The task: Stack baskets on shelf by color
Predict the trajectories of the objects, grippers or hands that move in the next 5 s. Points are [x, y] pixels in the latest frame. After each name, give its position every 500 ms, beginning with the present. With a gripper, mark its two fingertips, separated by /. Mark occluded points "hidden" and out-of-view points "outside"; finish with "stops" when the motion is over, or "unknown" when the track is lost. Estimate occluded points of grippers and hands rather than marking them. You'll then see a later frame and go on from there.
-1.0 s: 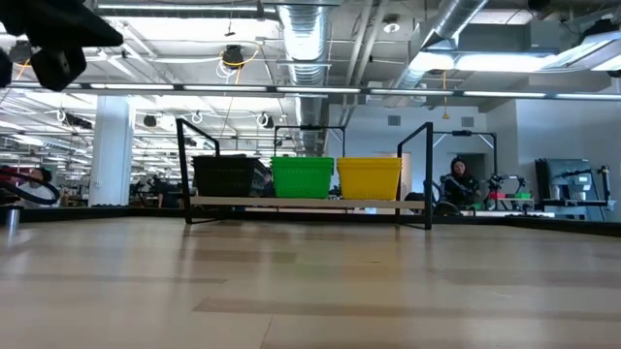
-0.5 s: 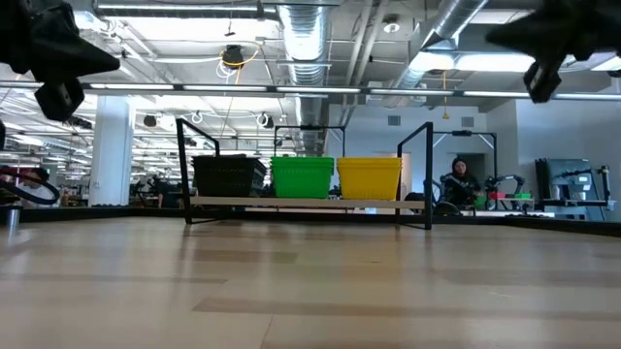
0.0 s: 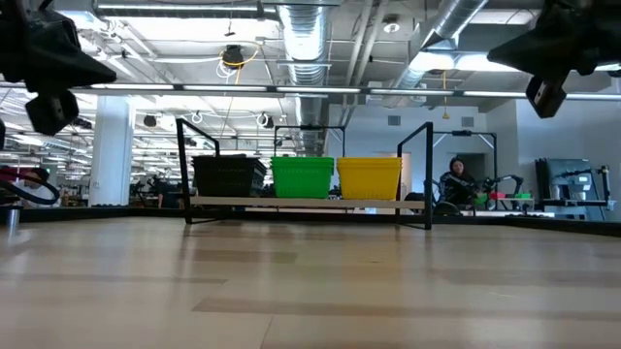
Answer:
robot's left gripper: [112, 77]/[112, 77] [131, 85]/[131, 85] [136, 55]/[136, 55] [139, 61]/[139, 61] [138, 65]/[138, 65] [137, 78]/[137, 78] [150, 56]/[150, 56] [150, 68]/[150, 68] [153, 76]/[153, 76] [156, 51]/[156, 51] [166, 69]/[166, 69]
robot's right gripper: [493, 49]/[491, 54] [463, 65]/[462, 69] [474, 17]/[471, 21] [491, 8]/[488, 12] outside outside outside [528, 4]/[522, 9] [525, 16]/[520, 21] [534, 2]/[528, 7] outside/[537, 4]

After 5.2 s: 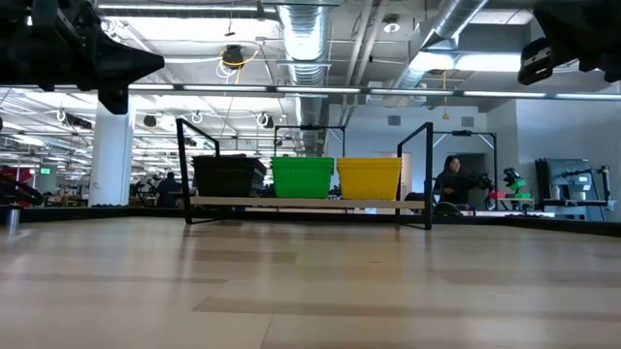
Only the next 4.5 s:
robot's right gripper: outside/[540, 3] [547, 33]/[540, 37] [512, 62]/[509, 64] [522, 75]/[518, 77] stops

